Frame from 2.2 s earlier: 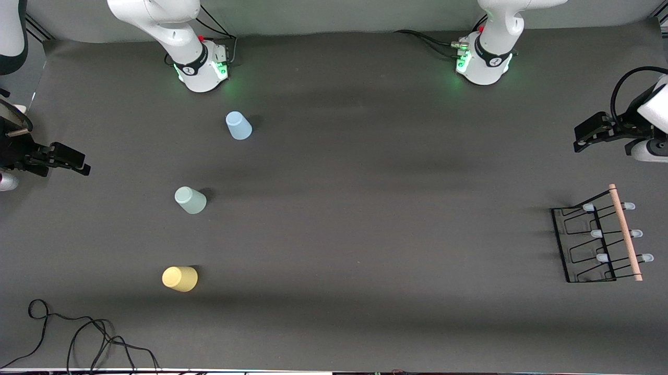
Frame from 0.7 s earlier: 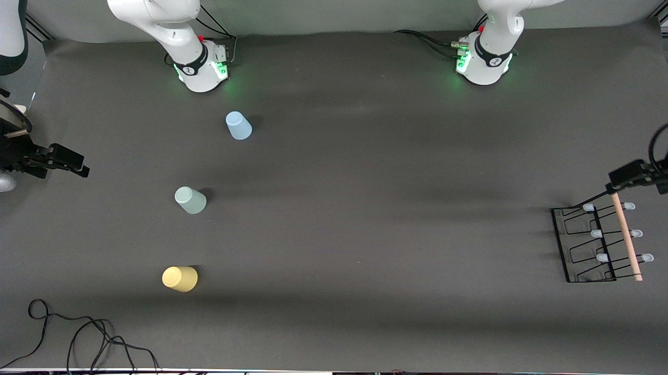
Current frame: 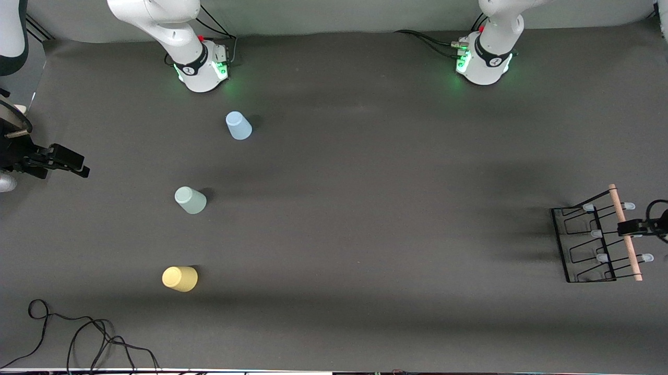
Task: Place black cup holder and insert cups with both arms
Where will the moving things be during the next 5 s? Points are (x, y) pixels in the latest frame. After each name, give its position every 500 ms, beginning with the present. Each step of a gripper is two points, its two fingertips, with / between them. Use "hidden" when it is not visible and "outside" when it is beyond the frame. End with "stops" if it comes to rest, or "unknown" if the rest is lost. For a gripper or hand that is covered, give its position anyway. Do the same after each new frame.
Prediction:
black wire cup holder with wooden handle: (598, 237) (599, 238) (604, 237) (588, 227) (514, 209) (455, 197) (398, 187) (359, 181) (344, 180) stops
robot's left gripper: (621, 231)/(661, 232) (612, 232)/(635, 233) (624, 236)/(631, 236) (614, 224)/(621, 225) (536, 203)/(542, 203) (461, 184)/(468, 184) (395, 172)/(401, 172) (347, 168)/(352, 168) (341, 166)/(346, 166) (337, 175)/(359, 175) (425, 201)/(463, 196)
robot's right gripper: (48, 175)/(86, 174) (48, 175)/(87, 174) (49, 176)/(88, 175) (50, 177)/(89, 176) (50, 177)/(89, 176) (51, 177)/(89, 176) (50, 177)/(89, 176) (51, 177)/(89, 176) (51, 177)/(89, 176) (78, 173)/(116, 170) (111, 161)/(145, 157)

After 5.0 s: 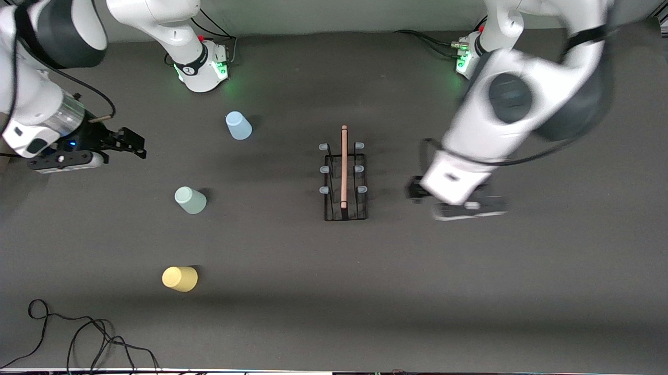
pale green cup: (190, 200) (190, 200) (190, 200) (181, 196) (169, 184) (235, 158) (295, 145) (326, 145) (326, 150) (325, 154) (325, 156)
robot's left gripper: (418, 200)/(456, 195) (536, 185)/(578, 178) (585, 147)/(629, 143) (574, 151)/(620, 149) (570, 153)/(615, 152) (572, 162)/(616, 159) (553, 168)/(598, 166) (547, 167)/(591, 165) (552, 168)/(596, 165) (558, 173)/(602, 169) (570, 168)/(616, 166)
robot's right gripper: (109, 160)/(144, 156) (150, 188)/(179, 185) (169, 198)/(195, 195) (172, 202)/(191, 200) (142, 181)/(164, 179) (221, 150)/(244, 152) (299, 131)/(315, 146) (317, 131)/(329, 147) (316, 134)/(327, 150) (315, 140)/(326, 156) (307, 132)/(324, 156)

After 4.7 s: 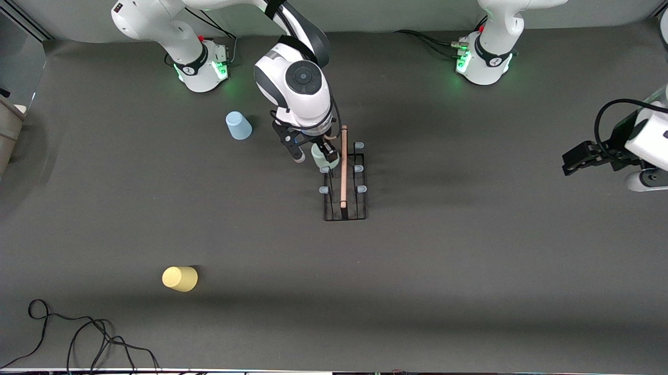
yellow cup: (179, 278) (179, 278) (179, 278) (179, 278) (179, 278) (179, 278) (179, 274) (177, 258) (175, 243) (213, 223) (271, 201)
robot's left gripper: (567, 171)/(611, 167) (563, 163)/(613, 168) (572, 163)/(617, 165) (575, 161)/(619, 161) (576, 164)/(619, 163) (581, 168)/(627, 167) (584, 154)/(632, 153) (574, 154)/(619, 154) (571, 154)/(615, 155) (571, 155)/(616, 155) (575, 154)/(620, 155)
robot's right gripper: (314, 138)/(328, 158) (286, 134)/(307, 160) (177, 178)/(210, 193) (93, 215)/(132, 215) (111, 257)/(148, 256) (140, 277)/(171, 277) (159, 277)/(188, 276) (163, 276)/(183, 275) (149, 251)/(171, 252) (220, 195)/(241, 207) (288, 172)/(303, 190)

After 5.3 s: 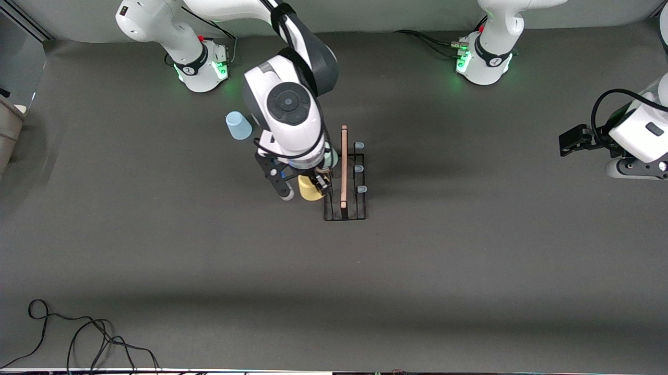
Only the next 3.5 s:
yellow cup: (311, 186) (322, 193) stops
robot's left gripper: (564, 152)/(610, 153) (554, 153)/(601, 152) (550, 155)/(597, 155) (553, 157)/(600, 157) (549, 156)/(596, 157) (544, 158)/(590, 159) (543, 161)/(588, 161) (544, 164)/(590, 165)
robot's right gripper: (307, 171)/(320, 189) (320, 177)/(332, 194) (319, 186)/(330, 203) (317, 182)/(333, 206) (292, 159)/(314, 184) (196, 151)/(231, 167) (101, 150)/(139, 153) (47, 157)/(88, 154)

